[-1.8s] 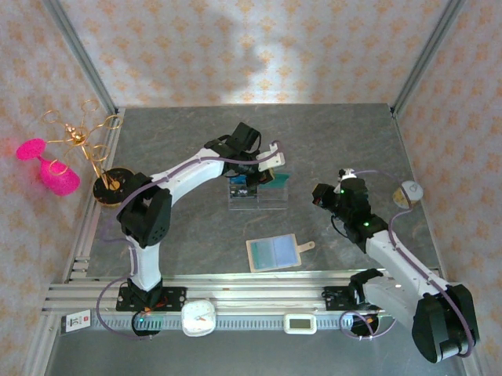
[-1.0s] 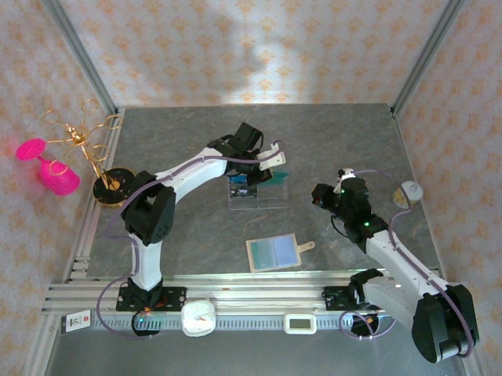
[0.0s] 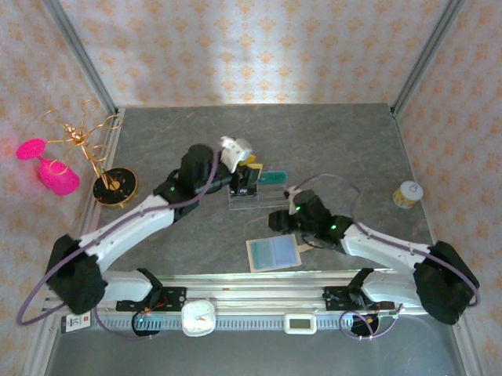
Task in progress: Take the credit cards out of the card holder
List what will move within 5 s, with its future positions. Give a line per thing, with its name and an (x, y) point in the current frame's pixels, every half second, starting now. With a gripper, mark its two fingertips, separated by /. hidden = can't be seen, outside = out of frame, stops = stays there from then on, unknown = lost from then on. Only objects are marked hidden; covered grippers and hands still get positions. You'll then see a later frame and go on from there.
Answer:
beige card holder: (274, 253) (273, 253) (268, 249) (251, 246) (253, 247) (253, 247) (253, 247) (256, 244) stops
teal credit card: (261, 255) hidden hidden (238, 248) (242, 249) (242, 250) (242, 250) (246, 246) stops
robot's left gripper: (254, 158)/(261, 166) (226, 201)/(234, 204) (225, 206)/(231, 208) (243, 232)/(243, 232) (263, 240)/(263, 240) (234, 228)/(239, 228) (233, 242)/(233, 242) (237, 239)/(237, 239) (238, 239)/(238, 239) (243, 239)/(243, 239) (239, 240)/(239, 240)
robot's right gripper: (270, 218)/(278, 217) (256, 253)/(265, 249) (257, 246)/(257, 246) (251, 237)/(251, 237) (260, 230)/(269, 230) (254, 240)/(263, 238) (244, 238)/(250, 237) (244, 243)/(250, 241) (250, 241)/(255, 240) (253, 236)/(258, 235) (257, 236)/(262, 236)

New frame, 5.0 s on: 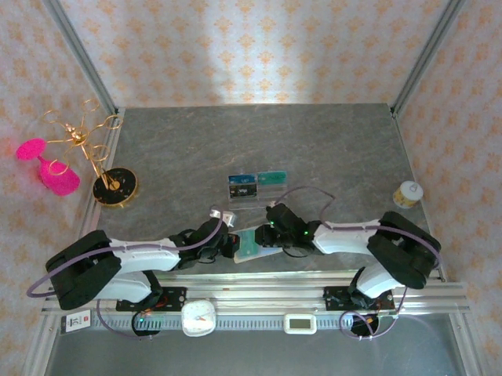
teal credit card: (249, 244) (255, 244) (258, 244) (258, 244) (258, 244) (261, 244) (266, 243) (267, 243) (275, 227) (266, 191) (256, 164)
robot's left gripper: (239, 240)/(239, 240) (247, 234)/(247, 234) (249, 235)/(249, 235) (252, 235)/(252, 235) (250, 239)/(250, 239) (250, 239)/(250, 239) (260, 237)/(260, 237) (260, 240)/(260, 240) (255, 220)/(258, 221) (244, 182)/(248, 184) (241, 176)/(244, 178)
robot's right gripper: (257, 236)/(262, 236) (265, 233)/(272, 234) (259, 233)/(264, 233) (265, 239)/(270, 240) (264, 239)/(268, 239) (270, 237)/(270, 237) (275, 241)/(275, 241) (270, 240)/(273, 240) (282, 229)/(282, 229) (274, 176)/(274, 176) (263, 165)/(263, 165)

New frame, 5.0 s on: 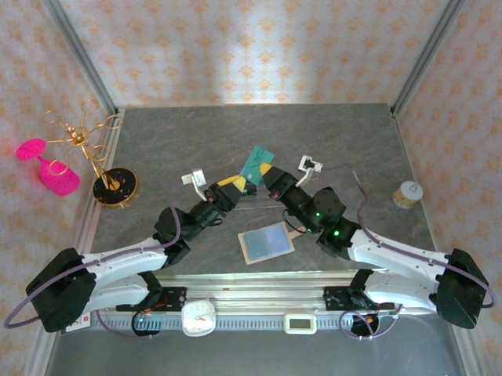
teal credit card: (256, 164) (246, 174) (256, 165) (269, 172) (274, 174) (274, 176) (273, 177) (272, 175) (271, 173) stops
robot's left gripper: (241, 176)/(244, 178) (238, 174)/(238, 175) (249, 163)/(249, 163) (267, 172)/(267, 172) (277, 169)/(277, 169) (279, 171)/(279, 171) (277, 173)/(277, 173) (272, 169)/(274, 175) (269, 152)/(275, 159) (232, 166)/(242, 170) (223, 174)/(232, 177)
robot's right gripper: (263, 165)/(263, 165) (252, 173)/(252, 173) (278, 178)/(279, 178) (307, 192)/(307, 192) (313, 189)/(313, 189) (314, 187)/(314, 187) (313, 186)/(313, 186) (310, 185)/(312, 187) (290, 200)/(294, 201) (271, 188)/(273, 188) (267, 173)/(268, 173)

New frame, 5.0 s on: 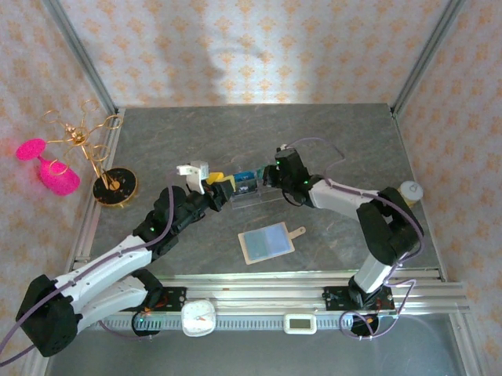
robot's left gripper: (223, 174)/(232, 177) (221, 175)/(231, 178) (216, 188)/(226, 190) (213, 198)/(221, 199) (234, 220)/(234, 220) (261, 240)/(261, 240) (253, 226)/(256, 227) (232, 230)/(237, 231) (232, 225)/(237, 225) (243, 236)/(246, 237) (244, 240)/(244, 240)
robot's right gripper: (267, 173)/(268, 173) (265, 166)/(267, 166) (252, 216)/(262, 214) (248, 248)/(256, 244) (255, 241)/(255, 241) (261, 238)/(267, 237) (269, 236)/(276, 235) (249, 240)/(257, 239) (246, 242)/(253, 240) (250, 241)/(256, 240) (252, 242)/(258, 241)

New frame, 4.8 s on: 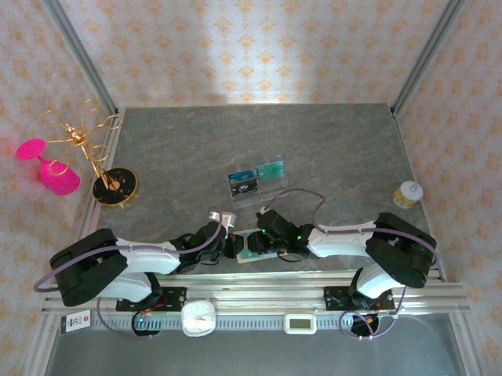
robot's left gripper: (243, 239)/(244, 240) (243, 241)/(243, 241) (243, 241)/(243, 241) (244, 241)/(244, 241) (244, 241)/(244, 241) (237, 237)/(240, 237) (231, 234)/(234, 234) (231, 234)/(234, 235) (244, 235)/(245, 235) (251, 239)/(251, 239) (246, 242)/(246, 242)
robot's right gripper: (250, 242)/(256, 241) (258, 242)/(263, 241) (256, 240)/(259, 240) (257, 242)/(257, 242) (264, 243)/(266, 244) (252, 243)/(256, 242) (251, 244)/(255, 244) (254, 244)/(259, 243) (260, 240)/(266, 239) stops

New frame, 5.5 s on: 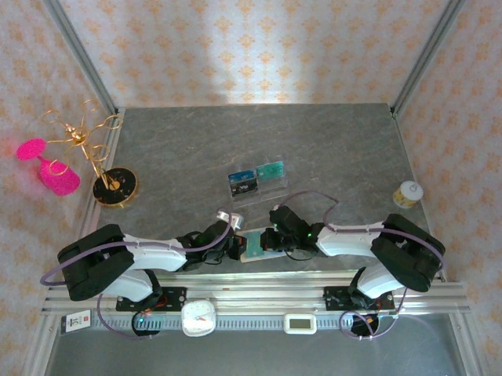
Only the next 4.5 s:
teal credit card: (254, 244) (256, 247) (260, 248) (265, 246) (269, 235) (267, 204) (256, 183) (246, 184) (241, 187) (238, 189)
robot's left gripper: (246, 242)/(246, 242) (245, 242)/(245, 242) (252, 245)/(252, 245) (254, 245)/(254, 245) (251, 241)/(251, 241) (239, 200)/(244, 201) (237, 195)/(239, 196) (235, 193)/(236, 193) (225, 188)/(225, 188) (228, 195)/(228, 195)
robot's right gripper: (262, 242)/(262, 242) (267, 245)/(267, 245) (269, 246)/(269, 246) (266, 245)/(267, 245) (276, 238)/(276, 238) (274, 202)/(274, 202) (261, 181)/(261, 181) (251, 187)/(251, 187) (283, 178)/(285, 179) (297, 190)/(297, 190)

